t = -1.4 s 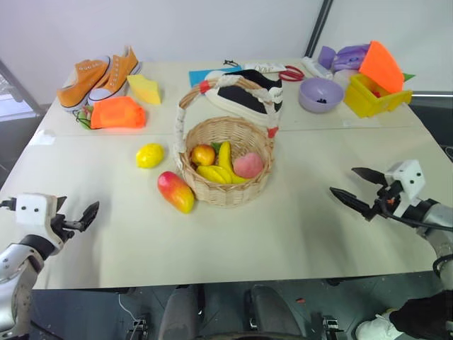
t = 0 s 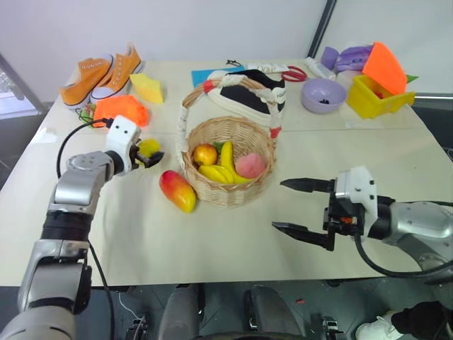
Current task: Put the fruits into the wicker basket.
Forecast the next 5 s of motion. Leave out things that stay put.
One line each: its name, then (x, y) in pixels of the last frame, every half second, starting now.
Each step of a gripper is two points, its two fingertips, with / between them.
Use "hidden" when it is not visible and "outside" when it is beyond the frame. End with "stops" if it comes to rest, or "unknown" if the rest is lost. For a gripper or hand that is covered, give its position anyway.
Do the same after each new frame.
yellow lemon: (148, 152) (143, 154) (147, 148) (186, 146) (224, 143) (224, 135) (222, 138) stops
red and yellow mango: (177, 191) (177, 191) (177, 191) (177, 191) (177, 191) (177, 191) (177, 191) (173, 187) (155, 191) (146, 188) (137, 176)
left gripper: (140, 140)/(164, 153) (137, 146)/(159, 157) (148, 136)/(169, 158) (180, 136)/(199, 164) (191, 147)/(208, 181) (144, 201)/(166, 222) (149, 178)/(180, 185) (163, 183)/(190, 190) (145, 198)/(167, 206) (133, 192)/(156, 199) (126, 179)/(142, 189)
right gripper: (280, 183)/(271, 223) (274, 181)/(264, 222) (270, 174)/(260, 217) (269, 172)/(259, 214) (268, 172)/(258, 214) (265, 173)/(258, 215) (258, 178)/(253, 222) (256, 181)/(251, 223) stops

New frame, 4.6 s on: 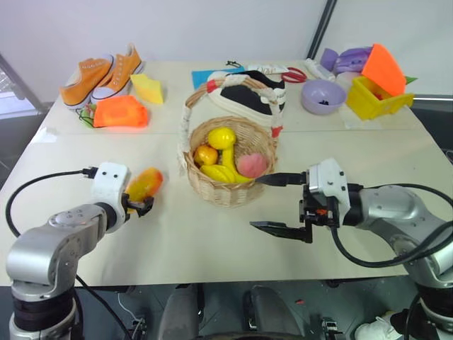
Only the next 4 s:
yellow lemon: (222, 138) (222, 138) (222, 138) (222, 138) (222, 137) (225, 135) (268, 128) (344, 122) (377, 130)
red and yellow mango: (144, 187) (133, 170) (157, 153) (216, 153) (229, 153) (232, 151) (270, 141) (339, 136) (371, 146)
wicker basket: (230, 150) (230, 150) (230, 150) (230, 150) (230, 150) (234, 146) (276, 137) (349, 134) (375, 145)
left gripper: (131, 191)/(154, 198) (122, 175)/(138, 184) (143, 158)/(158, 174) (196, 151)/(211, 175) (202, 144)/(224, 173) (190, 161)/(210, 195) (197, 159)/(217, 193) (201, 159)/(220, 191) (193, 158)/(211, 186)
right gripper: (255, 180)/(249, 222) (256, 180)/(249, 223) (255, 180)/(249, 223) (261, 174)/(253, 215) (279, 164)/(266, 198) (293, 128)/(274, 142) (331, 120)/(319, 123) (412, 129)/(392, 134) (441, 161)/(404, 171)

